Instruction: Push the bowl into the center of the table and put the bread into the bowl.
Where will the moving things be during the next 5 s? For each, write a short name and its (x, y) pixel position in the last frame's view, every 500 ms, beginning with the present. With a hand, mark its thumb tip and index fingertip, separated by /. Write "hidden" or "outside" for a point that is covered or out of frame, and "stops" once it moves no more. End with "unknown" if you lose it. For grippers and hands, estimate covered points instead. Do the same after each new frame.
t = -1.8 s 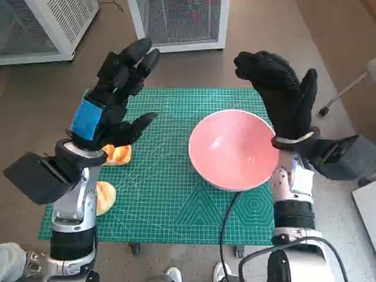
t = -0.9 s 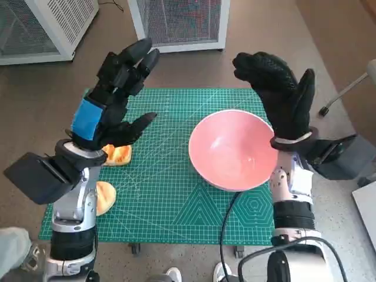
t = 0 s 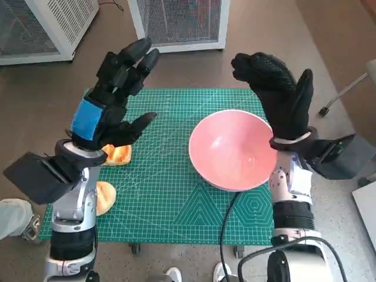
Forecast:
pink bowl: (234, 150) (234, 150) (234, 150) (234, 150) (234, 150) (231, 152) (215, 154) (200, 155) (193, 155) stops
hand on the left: (156, 114)/(157, 51) (154, 114)/(156, 51) (153, 116)/(154, 54) (153, 119)/(154, 57) (151, 122)/(153, 61) (147, 124)/(149, 64) (142, 126)/(143, 66) (138, 129)/(137, 68) (136, 131)/(135, 70) (131, 131)/(129, 70) (125, 130)/(123, 69)
hand on the right: (308, 70)/(238, 55) (339, 74)/(276, 56) (359, 84)/(308, 70) (340, 104)/(307, 96) (315, 117)/(288, 114) (294, 122)/(268, 120) (277, 117)/(252, 115) (264, 110)/(239, 109) (258, 105)/(231, 104) (265, 95)/(236, 93) (290, 75)/(247, 67)

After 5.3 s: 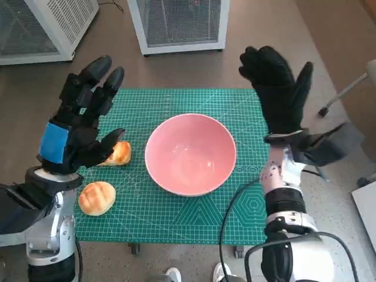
long ridged bread roll: (109, 153) (109, 153) (109, 153) (109, 153) (109, 153) (109, 153) (109, 153) (108, 152) (108, 152) (107, 151) (119, 132)
hand on the left: (123, 130)/(122, 68) (118, 134)/(111, 67) (110, 143)/(97, 68) (103, 155)/(97, 82) (95, 168)/(105, 106) (99, 167)/(111, 114) (106, 163)/(119, 121) (107, 163)/(120, 127) (107, 164)/(120, 133) (106, 165)/(120, 139) (121, 150)/(137, 118)
hand on the right: (310, 63)/(250, 48) (322, 74)/(249, 53) (321, 80)/(243, 60) (318, 83)/(240, 64) (315, 88)/(239, 70) (313, 91)/(237, 74) (313, 93)/(237, 76) stops

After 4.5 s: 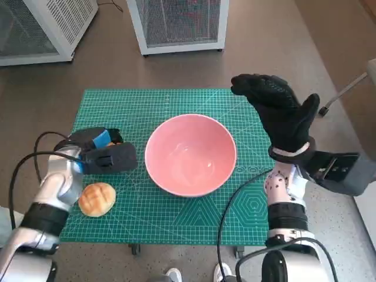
long ridged bread roll: (107, 151) (119, 132) (130, 114) (176, 135) (183, 142) (183, 142) (197, 159) (193, 157) (188, 161) (195, 158) (194, 159)
hand on the left: (106, 165)/(120, 139) (121, 150)/(137, 118) (135, 135)/(154, 97) (173, 154)/(200, 122) (179, 160)/(207, 132) (177, 161)/(206, 131) (171, 176)/(204, 123) (141, 190)/(165, 118) (106, 210)/(122, 134) (93, 227)/(106, 155) (94, 233)/(104, 166)

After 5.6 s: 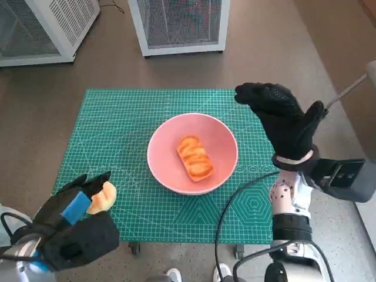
round bread bun: (98, 199) (98, 198) (97, 196) (97, 192) (99, 190) (108, 172) (116, 153) (133, 136) (170, 132) (177, 135) (178, 146)
hand on the left: (99, 225)/(110, 173) (102, 218)/(114, 172) (102, 212)/(114, 172) (100, 208)/(112, 174) (104, 205)/(115, 178) (113, 188)/(125, 158) (122, 171)/(135, 138) (138, 155)/(153, 121) (170, 150)/(190, 120) (177, 153)/(198, 124) (177, 156)/(196, 119)

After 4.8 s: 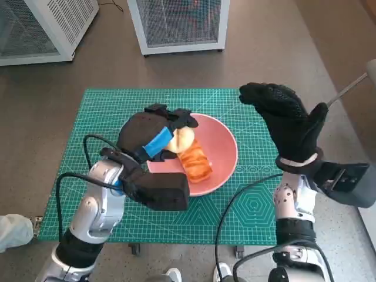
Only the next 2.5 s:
round bread bun: (177, 137) (179, 158) (180, 171) stops
hand on the left: (176, 156)/(197, 125) (179, 156)/(195, 110) (174, 149)/(180, 92) (154, 134)/(146, 70) (140, 122)/(125, 52) (137, 115)/(123, 41)
hand on the right: (324, 104)/(244, 86) (323, 103)/(244, 85) (323, 96)/(245, 78) (327, 82)/(248, 60) (328, 69)/(249, 46) (326, 60)/(247, 37)

